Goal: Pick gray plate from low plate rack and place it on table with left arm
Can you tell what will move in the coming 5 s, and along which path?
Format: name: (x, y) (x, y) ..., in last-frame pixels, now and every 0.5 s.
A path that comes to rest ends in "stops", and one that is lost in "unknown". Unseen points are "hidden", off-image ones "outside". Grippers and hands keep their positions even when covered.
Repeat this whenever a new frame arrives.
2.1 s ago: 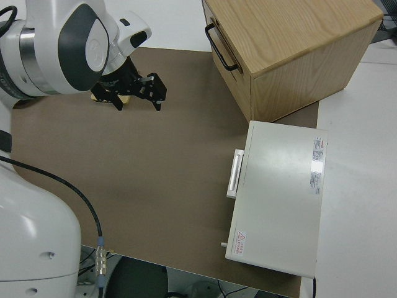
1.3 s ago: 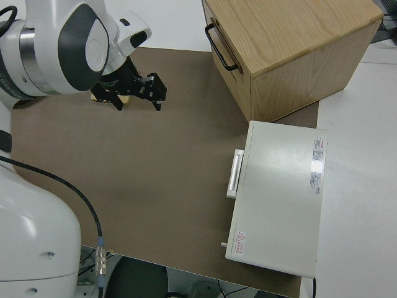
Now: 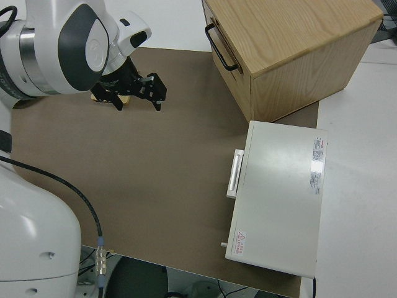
gray plate: hidden hidden hidden hidden hidden (7, 159) (9, 160) (12, 160) (14, 161) (15, 161) (17, 162)

